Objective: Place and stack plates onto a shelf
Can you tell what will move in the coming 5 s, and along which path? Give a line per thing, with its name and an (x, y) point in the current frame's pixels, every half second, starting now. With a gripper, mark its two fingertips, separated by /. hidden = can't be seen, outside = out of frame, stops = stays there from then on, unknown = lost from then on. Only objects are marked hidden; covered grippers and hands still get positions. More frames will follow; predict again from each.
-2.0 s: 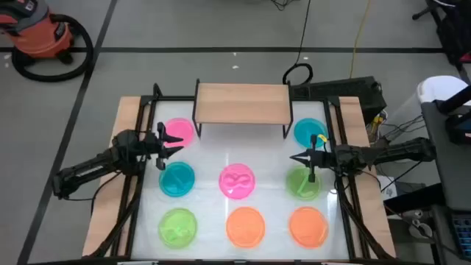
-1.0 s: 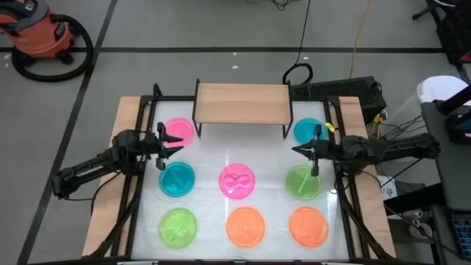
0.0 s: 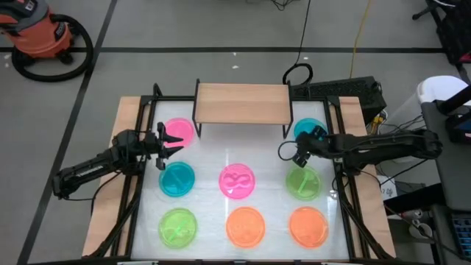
teal plate: (311, 133) (311, 133) (311, 133) (310, 133) (308, 132) (309, 127) (311, 114) (300, 105) (280, 102) (266, 101) (266, 103)
robot's right gripper: (297, 147)/(301, 141) (301, 148)/(306, 142) (304, 147)/(308, 141) (304, 145)/(305, 143) (300, 141)/(300, 141) (302, 136)/(302, 136) (303, 122)/(303, 122) (294, 104)/(294, 104) (266, 111)/(266, 111) (259, 118)/(259, 118) (259, 117)/(260, 115)

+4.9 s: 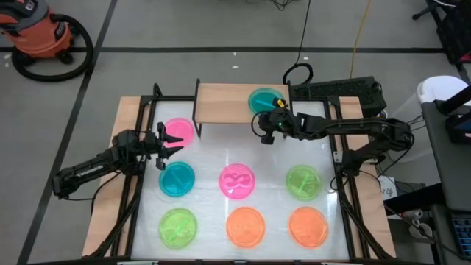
robot's left gripper: (183, 140)/(184, 147) (183, 140)/(184, 147) (182, 138)/(182, 145) (174, 132)/(174, 140) (173, 132)/(172, 139) (170, 128)/(170, 136) (192, 144)/(192, 152) (190, 179)/(191, 187) (185, 191)/(186, 198) (182, 193)/(183, 200) (180, 190)/(181, 197)
robot's right gripper: (260, 116)/(260, 116) (260, 118)/(262, 112) (269, 135)/(271, 128) (274, 150)/(275, 144) (278, 148)/(279, 142) stops

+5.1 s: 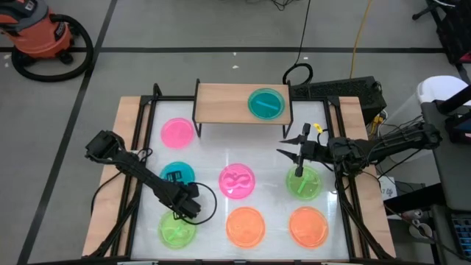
teal plate: (177, 179) (178, 179) (188, 176) (211, 157) (238, 119) (261, 89) (266, 96) (266, 103) stops
robot's left gripper: (180, 190)/(181, 197) (179, 196)/(179, 196) (183, 190)/(183, 190) (204, 173)/(204, 173) (234, 123)/(234, 123) (249, 106)/(249, 106) (253, 112)/(253, 112) (256, 107)/(254, 113) (238, 95)/(240, 104) (213, 122)/(217, 131) (213, 132)/(216, 140)
robot's right gripper: (277, 149)/(279, 142) (277, 149)/(279, 142) (277, 149)/(279, 142) (277, 149)/(279, 142) (277, 149)/(279, 142) (278, 149)/(279, 142) (280, 148)/(281, 141) (280, 148)/(281, 141) (280, 151)/(281, 144) (276, 159)/(276, 152) (269, 171)/(267, 164)

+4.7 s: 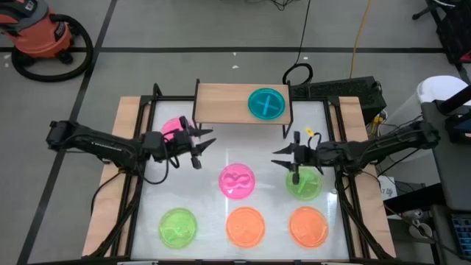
orange plate: (308, 227) (308, 227) (308, 227) (308, 227) (308, 227) (306, 228) (300, 232) (296, 235) stops
robot's right gripper: (271, 160)/(272, 154) (267, 176)/(266, 170) (281, 206)/(279, 201) (293, 212)/(291, 207) (295, 215)/(293, 209) (294, 214)/(293, 211) (293, 212)/(293, 212) (291, 210)/(290, 208) (287, 214)/(286, 210) (287, 220)/(286, 215) (288, 220)/(287, 217)

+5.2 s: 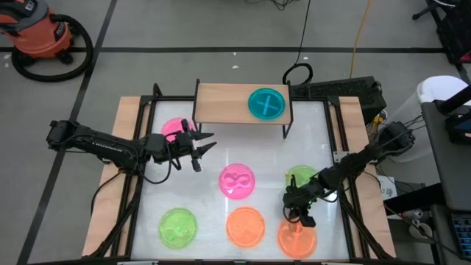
orange plate: (297, 238) (297, 238) (297, 238) (297, 238) (290, 230) (283, 221) (265, 182) (266, 104) (268, 94) (267, 98) (266, 102)
robot's left gripper: (214, 134)/(217, 142) (214, 134)/(217, 142) (214, 134)/(217, 142) (214, 134)/(217, 142) (214, 134)/(217, 142) (214, 134)/(217, 142) (214, 134)/(217, 142) (214, 133)/(217, 141) (214, 133)/(217, 141) (214, 133)/(217, 141) (216, 145)/(217, 153)
robot's right gripper: (289, 219)/(289, 219) (290, 219)/(290, 218) (296, 223)/(294, 218) (296, 223)/(295, 218) (296, 220)/(296, 220) (292, 217)/(292, 217) (275, 163)/(275, 163) (288, 98)/(288, 98) (284, 91)/(284, 91) (282, 92)/(286, 89) (285, 112)/(287, 107)

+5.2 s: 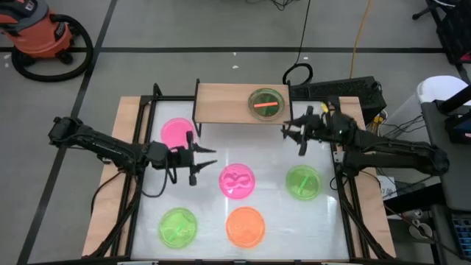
pink plate: (236, 181) (236, 181) (236, 181) (236, 181) (238, 180) (244, 156) (253, 119) (261, 109) (268, 101) stops
robot's left gripper: (217, 152)/(218, 161) (230, 185)/(228, 193) (228, 194)/(225, 200) (229, 190)/(227, 195) (230, 196)/(230, 196) (235, 177)/(235, 177) (247, 124)/(247, 124) (256, 115)/(256, 116) (259, 112)/(259, 116) (247, 94)/(249, 104) (211, 127)/(212, 139)
robot's right gripper: (281, 129)/(283, 122) (277, 149)/(278, 141) (278, 148)/(279, 140) (278, 148)/(279, 141) (278, 148)/(279, 141) (281, 149)/(281, 141) (283, 151)/(282, 143) (283, 151)/(282, 142) (282, 153)/(281, 144) stops

